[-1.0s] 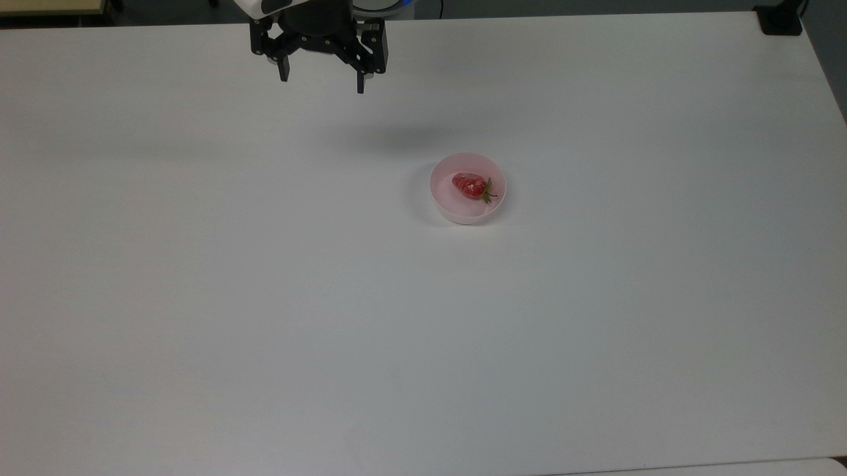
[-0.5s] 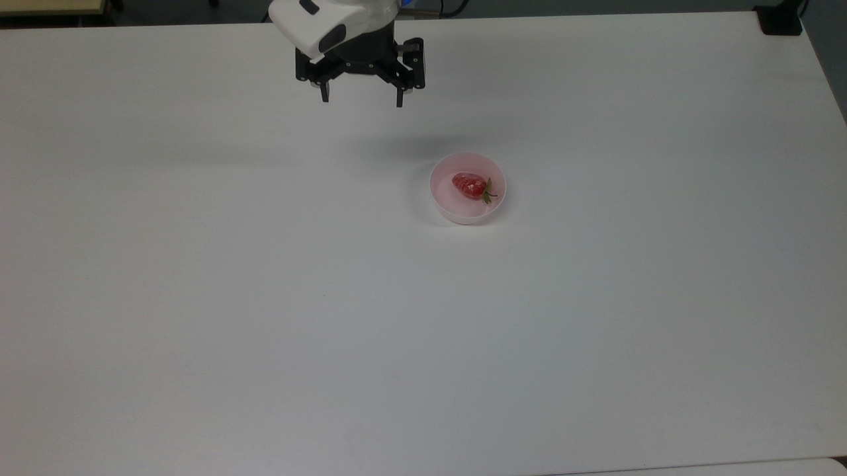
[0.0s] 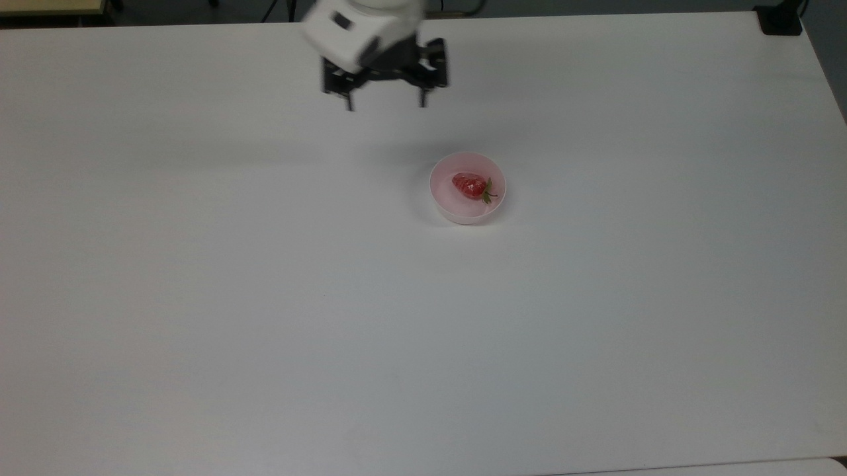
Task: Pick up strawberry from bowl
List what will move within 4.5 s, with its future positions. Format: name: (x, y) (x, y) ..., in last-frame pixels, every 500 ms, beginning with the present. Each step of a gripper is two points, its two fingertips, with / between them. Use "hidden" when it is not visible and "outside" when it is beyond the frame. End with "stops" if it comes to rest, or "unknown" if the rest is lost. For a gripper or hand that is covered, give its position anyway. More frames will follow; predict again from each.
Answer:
red toy strawberry: (474, 186) (474, 186) (474, 186) (474, 186) (473, 191) (474, 188) (399, 180) (260, 188) (195, 211) (199, 221)
gripper: (353, 107)/(419, 103) (436, 165)/(492, 154) (441, 183)/(491, 169) (450, 194)/(492, 181) (459, 201)/(483, 193) (462, 200)/(484, 193) (414, 174)/(441, 169) (229, 196)/(255, 193) (182, 219)/(211, 216) (154, 206)/(219, 205)

